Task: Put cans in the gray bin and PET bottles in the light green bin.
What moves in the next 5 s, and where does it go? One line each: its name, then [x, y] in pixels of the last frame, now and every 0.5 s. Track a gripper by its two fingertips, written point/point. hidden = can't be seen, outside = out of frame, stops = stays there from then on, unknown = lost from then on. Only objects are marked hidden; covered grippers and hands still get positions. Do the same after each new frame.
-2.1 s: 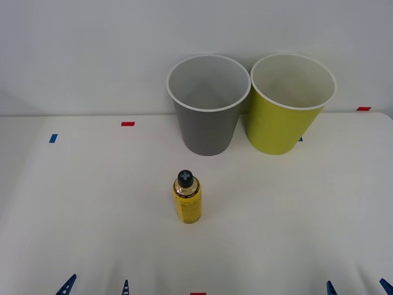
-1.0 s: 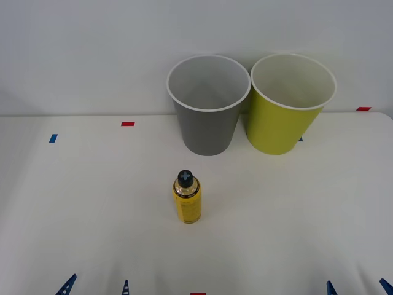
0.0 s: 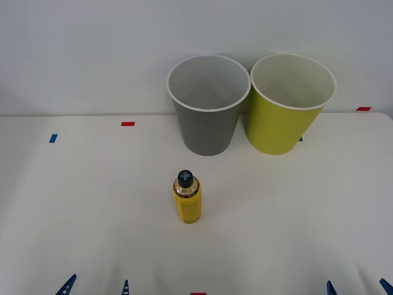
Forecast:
yellow-labeled PET bottle with black cap: [187, 197] [187, 197] [187, 197] [187, 197] [187, 197] [187, 197] [187, 197] [187, 197] [184, 195] [180, 186] [179, 170]
robot's left gripper: [125, 283]/[77, 277] [125, 283]/[77, 277] [127, 277]/[81, 268] [158, 262]/[117, 240] [178, 249]/[140, 222] [194, 228]/[159, 202] [207, 209]/[172, 185] [211, 199]/[176, 176] [195, 186]/[183, 177] [191, 181]/[185, 177] [187, 166]/[180, 162]

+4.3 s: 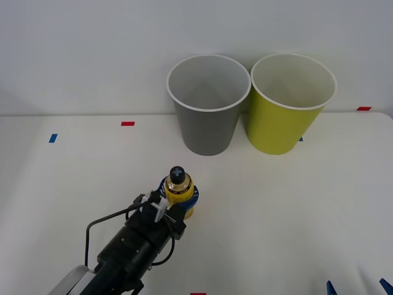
yellow-labeled PET bottle with black cap: [181, 194] [180, 177] [179, 161] [178, 145] [182, 123] [186, 102] [211, 70] [263, 27] [289, 8] [311, 6] [316, 10]
robot's left gripper: [192, 183]/[185, 179] [189, 172]/[182, 168] [188, 159]/[180, 155] [184, 142]/[176, 137] [177, 122]/[169, 118] [198, 95]/[189, 90] [225, 72]/[215, 66] [274, 21]/[264, 16] outside outside outside

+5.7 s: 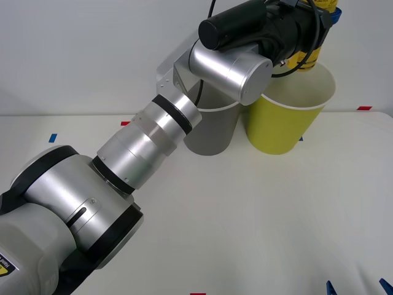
yellow-labeled PET bottle with black cap: [318, 22] [302, 58] [286, 95] [280, 110] stops
robot's left gripper: [330, 7]/[322, 3] [347, 11]/outside [381, 15]/outside [278, 66]/[232, 42] [200, 111]/[161, 88] [174, 139]/[134, 124] [157, 161]/[115, 148] [147, 185]/[106, 174] [142, 231]/[101, 219] [126, 259]/[80, 251] [118, 277]/[71, 271]

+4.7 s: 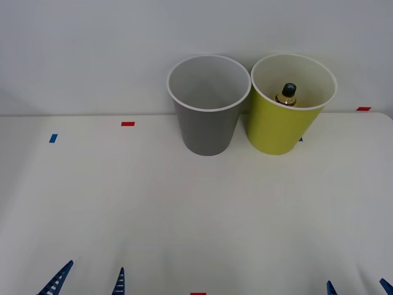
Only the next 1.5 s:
robot's left gripper: [120, 270]/[74, 263] [117, 277]/[70, 271] stops

